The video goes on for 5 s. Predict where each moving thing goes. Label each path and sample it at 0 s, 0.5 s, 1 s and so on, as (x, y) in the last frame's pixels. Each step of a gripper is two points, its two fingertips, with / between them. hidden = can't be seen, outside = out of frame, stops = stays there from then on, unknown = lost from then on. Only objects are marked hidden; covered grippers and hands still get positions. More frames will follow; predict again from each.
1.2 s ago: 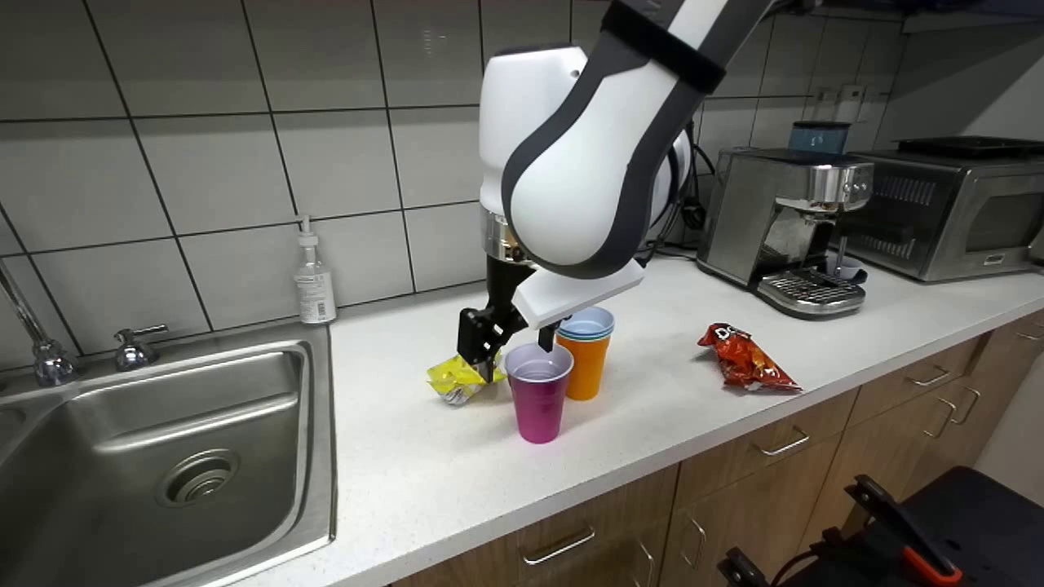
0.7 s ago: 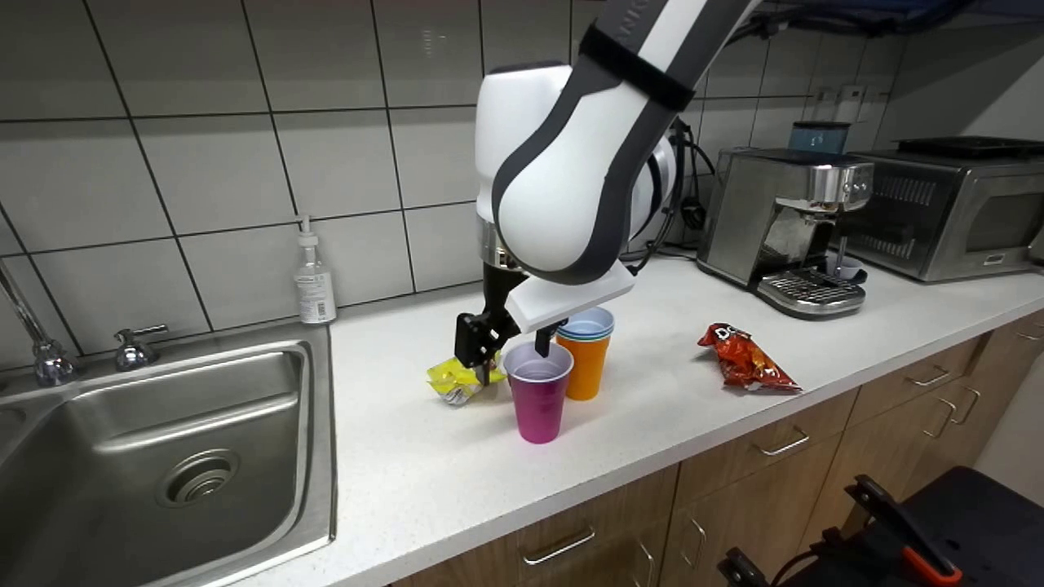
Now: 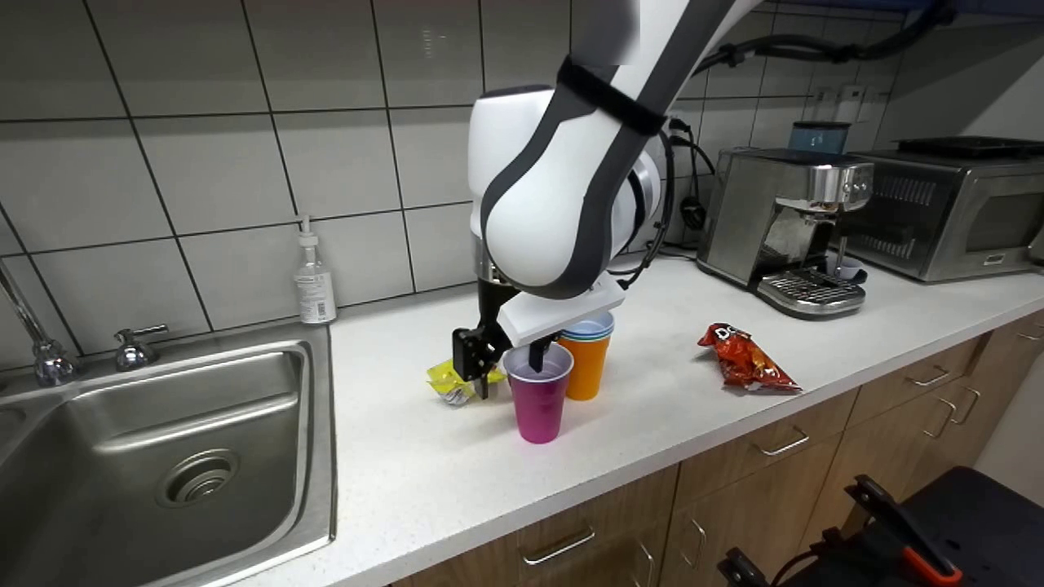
magenta plastic cup: (538, 391) (532, 386) (525, 380) (516, 368) (506, 342) (507, 315) (508, 290) (513, 277) (528, 269) (549, 267) (569, 266)
gripper: (532, 368)/(483, 395) (517, 386)/(498, 396) (508, 384)/(506, 385) (488, 363)/(486, 364) (477, 335)/(475, 336) (473, 311)/(472, 312) (481, 286)/(479, 287) (486, 273)/(485, 274) (499, 264)/(498, 265) (525, 264)/(523, 265) (544, 262)/(543, 262)

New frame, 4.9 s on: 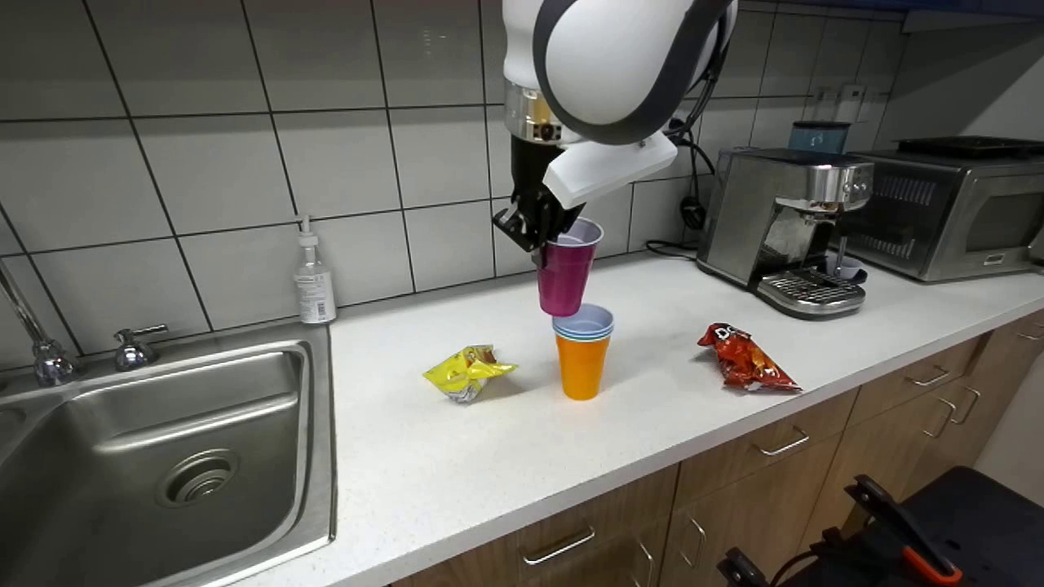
magenta plastic cup: (566, 266) (578, 266) (591, 266) (597, 266) (596, 272) (591, 276) (588, 280) (588, 287) (588, 300) (582, 332) (581, 342)
gripper: (540, 262)/(538, 263) (554, 261)/(553, 262) (565, 262)/(563, 263) (571, 263)/(570, 263) (571, 269)/(570, 269) (566, 272)/(565, 273) (563, 277)/(561, 278) (564, 282)/(563, 283) (566, 287)/(562, 290) (577, 276)/(547, 295) (584, 265)/(539, 293)

